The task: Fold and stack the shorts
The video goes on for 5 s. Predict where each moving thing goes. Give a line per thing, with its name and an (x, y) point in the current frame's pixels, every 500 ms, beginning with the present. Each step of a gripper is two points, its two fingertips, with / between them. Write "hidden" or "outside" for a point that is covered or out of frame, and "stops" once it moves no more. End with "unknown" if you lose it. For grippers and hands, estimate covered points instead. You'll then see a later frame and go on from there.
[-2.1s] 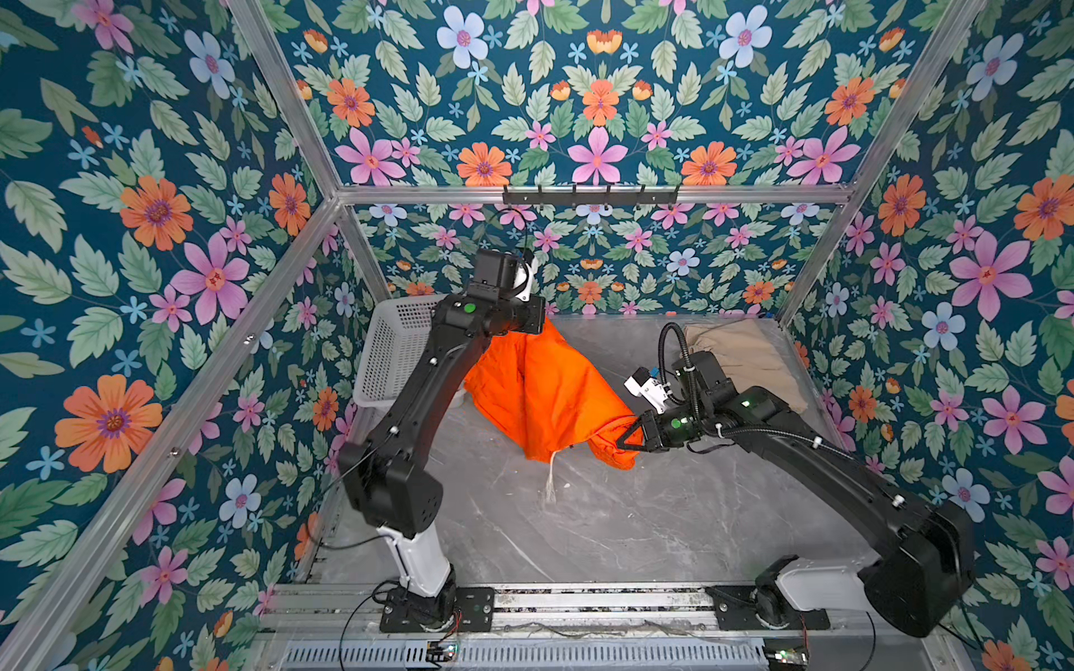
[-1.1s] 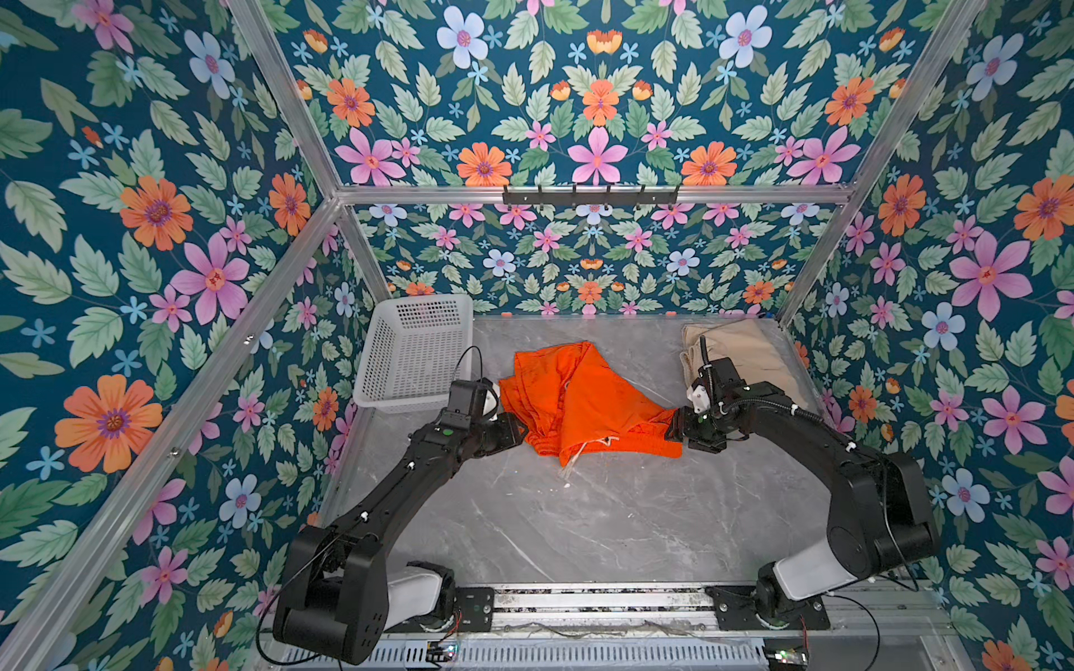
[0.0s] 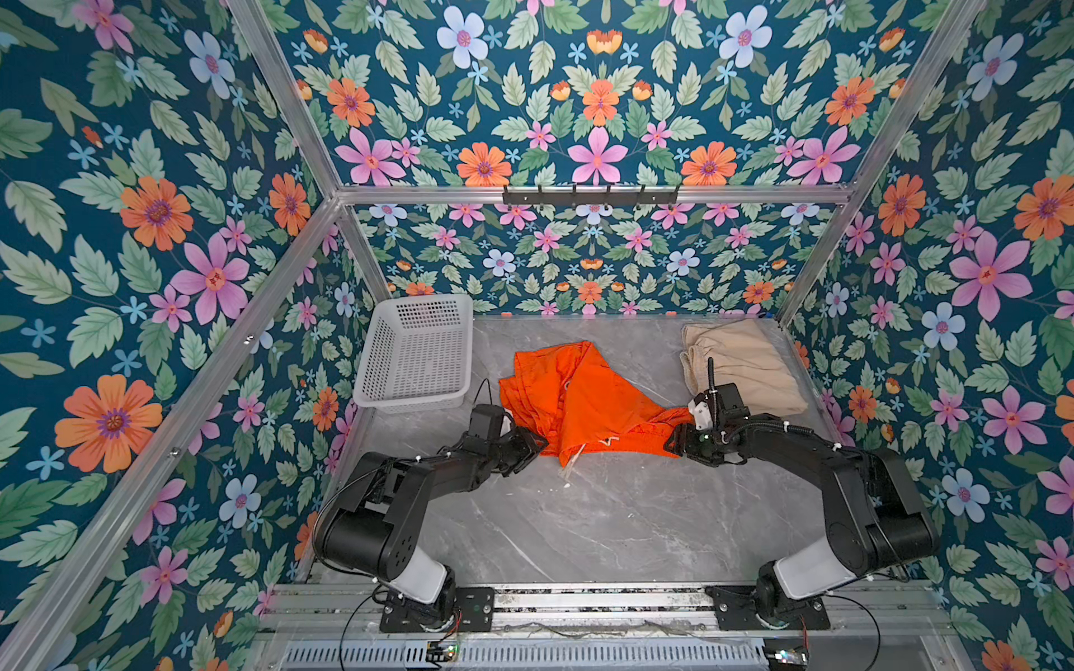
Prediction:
orange shorts: (581, 403) (581, 403) (583, 401) (593, 393) (602, 385) (601, 386) (581, 332) (574, 330) (570, 362) (574, 385) (578, 396)
robot's left gripper: (537, 452)/(546, 442) (545, 446)/(545, 446) (546, 443)/(546, 443) (538, 381)/(538, 380) (497, 326)/(498, 326) (477, 317)/(479, 317) (476, 244)/(477, 244) (505, 348)/(506, 348) (552, 452)/(553, 452) (595, 494)/(595, 493) (610, 475)/(626, 474)
robot's right gripper: (665, 447)/(686, 454) (673, 451)/(693, 461) (663, 437)/(677, 443) (680, 385)/(681, 385) (699, 346)/(700, 347) (704, 332)/(705, 332) (669, 252)/(670, 252) (661, 317)/(661, 319) (669, 403)/(670, 405) (655, 389)/(656, 390) (661, 360)/(681, 370)

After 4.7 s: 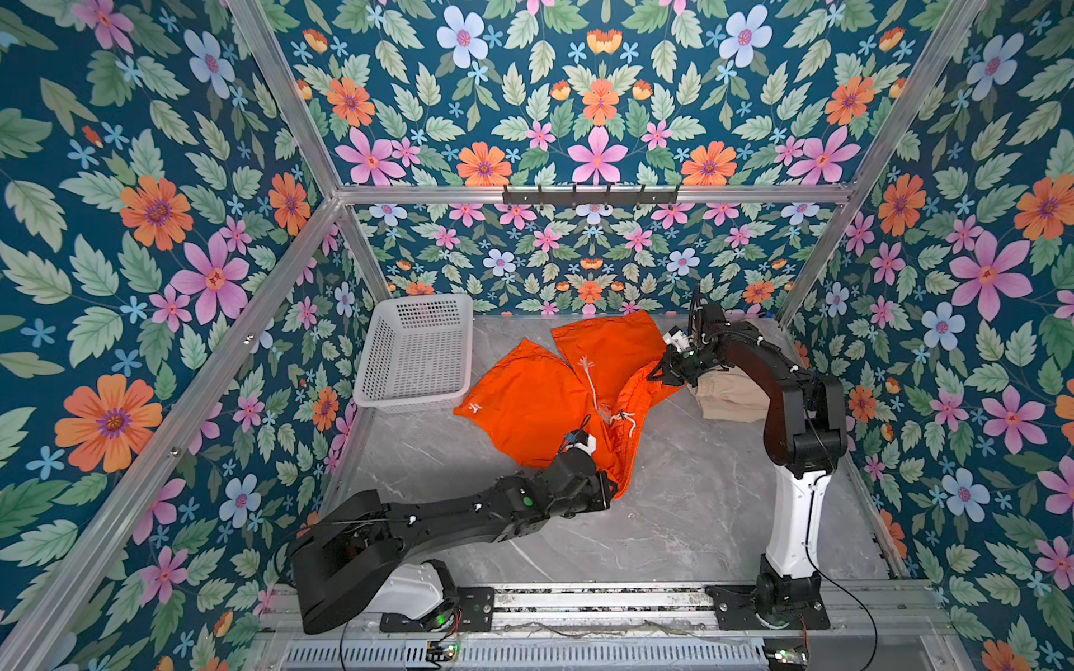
orange shorts: (576, 393) (579, 398) (579, 398) (579, 398) (579, 399) (581, 401) (594, 414) (591, 416) stops
robot's left gripper: (614, 490)/(617, 490) (595, 465)/(612, 467) (614, 469)/(621, 490) (625, 487)/(623, 509) (635, 484)/(635, 485) (642, 485)/(643, 487) (590, 426)/(603, 435) (500, 455)/(512, 446) (473, 476)/(483, 462) (466, 485)/(473, 474) (469, 478)/(475, 467)
robot's right gripper: (650, 377)/(651, 378) (671, 370)/(692, 379) (676, 432)/(692, 445) (674, 451)/(688, 466) (653, 473)/(665, 497) (635, 470)/(640, 483) (665, 460)/(667, 462) stops

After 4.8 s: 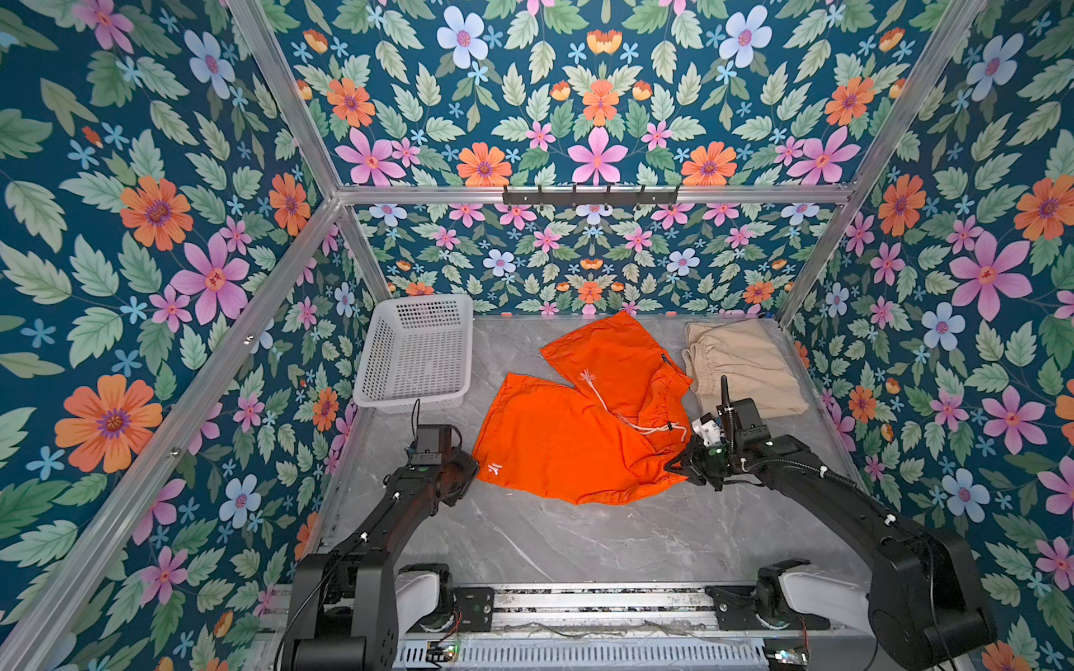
orange shorts: (589, 418) (579, 416) (570, 414) (558, 413) (565, 422) (594, 432) (590, 410) (567, 383) (563, 385) (565, 325) (589, 376)
robot's left gripper: (468, 479)/(475, 467) (472, 474)/(476, 467) (459, 450)/(459, 450) (434, 476)/(434, 476) (433, 475)/(433, 475) (439, 432)/(439, 432) (433, 375)/(433, 375) (365, 313)/(365, 313) (359, 297)/(359, 297) (392, 227)/(392, 227) (448, 375)/(448, 375)
robot's right gripper: (664, 468)/(666, 469) (664, 467)/(666, 468) (663, 449)/(664, 451) (609, 415)/(610, 416) (647, 466)/(649, 468) (669, 511)/(670, 513) (685, 426)/(687, 428) (705, 337)/(706, 338) (696, 334)/(697, 334) (674, 244)/(675, 245) (681, 390)/(682, 391)

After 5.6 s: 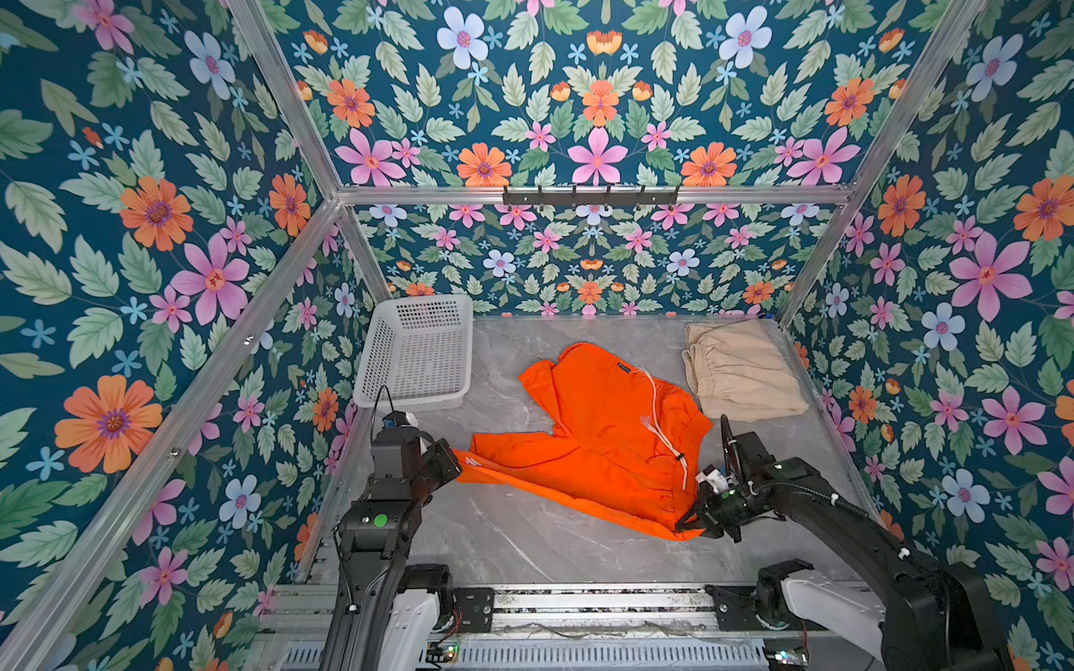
orange shorts: (596, 441) (593, 454) (591, 467) (591, 470) (594, 471) stops
robot's left gripper: (449, 451)/(449, 451) (457, 476)/(457, 476) (453, 502)/(466, 484) (473, 486)/(481, 473) (479, 489)/(485, 479) (488, 426)/(501, 413) (519, 397)/(542, 381) (532, 391)/(538, 387) (517, 419)/(517, 419) (517, 398)/(535, 387) (529, 388)/(538, 381)
robot's right gripper: (676, 527)/(677, 529) (686, 539)/(688, 541) (688, 508)/(704, 520) (662, 488)/(677, 496) (658, 491)/(673, 500) (644, 441)/(660, 446) (624, 428)/(638, 432) (627, 433)/(640, 438) (632, 434)/(645, 440) (624, 425)/(637, 431) (622, 424)/(635, 429)

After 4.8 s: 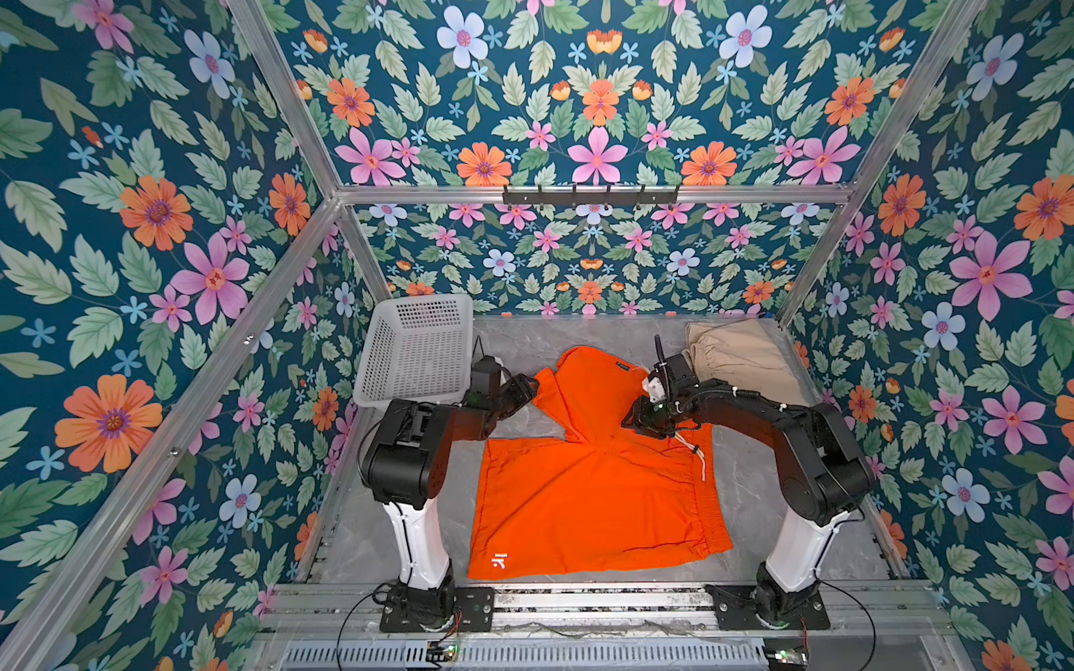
orange shorts: (599, 473) (599, 473) (599, 474) (599, 475) (599, 475) (599, 475) (598, 470) (588, 468) (587, 465) (584, 462) (579, 454)
robot's left gripper: (522, 394)/(536, 382) (534, 374)/(535, 374) (523, 396)/(523, 396) (497, 435)/(512, 426) (529, 356)/(545, 356) (537, 364)/(553, 367) (540, 343)/(540, 343) (518, 325)/(534, 330) (515, 391)/(531, 391) (518, 408)/(530, 407) (493, 395)/(509, 393)
robot's right gripper: (623, 424)/(635, 430) (613, 406)/(626, 411) (596, 384)/(608, 388) (597, 390)/(610, 393) (599, 391)/(611, 393) (604, 410)/(617, 412) (605, 416)/(618, 418) (594, 400)/(608, 403) (613, 401)/(629, 404) (627, 413)/(641, 418) (618, 391)/(632, 397)

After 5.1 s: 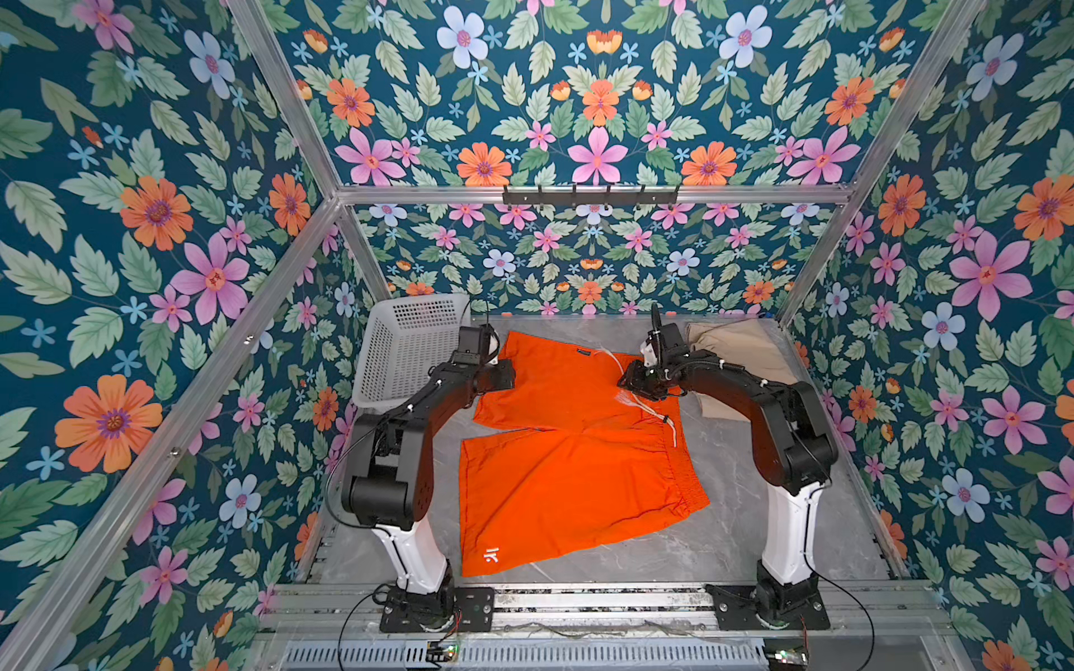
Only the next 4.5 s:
orange shorts: (577, 451) (577, 451) (577, 451) (577, 451) (577, 450) (580, 441) (581, 431) stops
robot's left gripper: (499, 376)/(515, 374) (533, 402)/(551, 402) (530, 442)/(547, 440) (538, 437)/(554, 435) (600, 384)/(616, 384) (659, 389)/(670, 388) (657, 382)/(671, 381) (574, 404)/(591, 396) (485, 483)/(496, 464) (470, 542)/(479, 520)
robot's right gripper: (619, 383)/(633, 389) (672, 402)/(685, 410) (707, 462)/(719, 480) (689, 485)/(702, 502) (687, 497)/(689, 500) (686, 501)/(687, 503) (686, 487)/(687, 489) stops

